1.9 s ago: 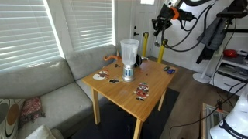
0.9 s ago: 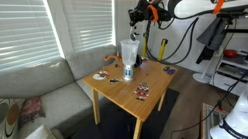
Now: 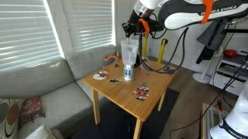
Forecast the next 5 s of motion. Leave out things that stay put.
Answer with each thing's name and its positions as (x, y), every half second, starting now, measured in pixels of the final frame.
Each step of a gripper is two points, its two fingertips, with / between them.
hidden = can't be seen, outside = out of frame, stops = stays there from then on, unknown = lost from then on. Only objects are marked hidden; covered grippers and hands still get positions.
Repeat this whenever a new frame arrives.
metal spoon: (128, 42) (131, 45) (132, 47) stops
gripper: (128, 36)/(126, 36) (131, 39)/(130, 39) (131, 41)/(130, 41) (132, 44)/(131, 44) (132, 45)/(131, 45) (132, 46)/(131, 46) (132, 46)/(131, 47) (133, 46)/(131, 46) (135, 45)/(129, 46) (134, 44)/(128, 45) (132, 44)/(130, 45)

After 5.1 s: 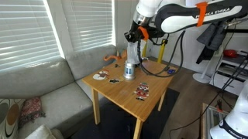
metal spoon: (132, 47) (132, 46) (130, 47) (128, 47) (127, 47) (127, 47) (128, 47) (129, 47) (130, 48) (131, 49) (131, 49)
gripper: (132, 44)/(130, 45) (130, 44)/(130, 44) (128, 43)/(128, 43) (125, 43)/(125, 43) (123, 43)/(123, 43) (124, 43)/(124, 43) (125, 42)/(125, 42) (126, 43)/(125, 43) (129, 43)/(129, 43) (130, 41)/(130, 40) (140, 25)/(132, 22)

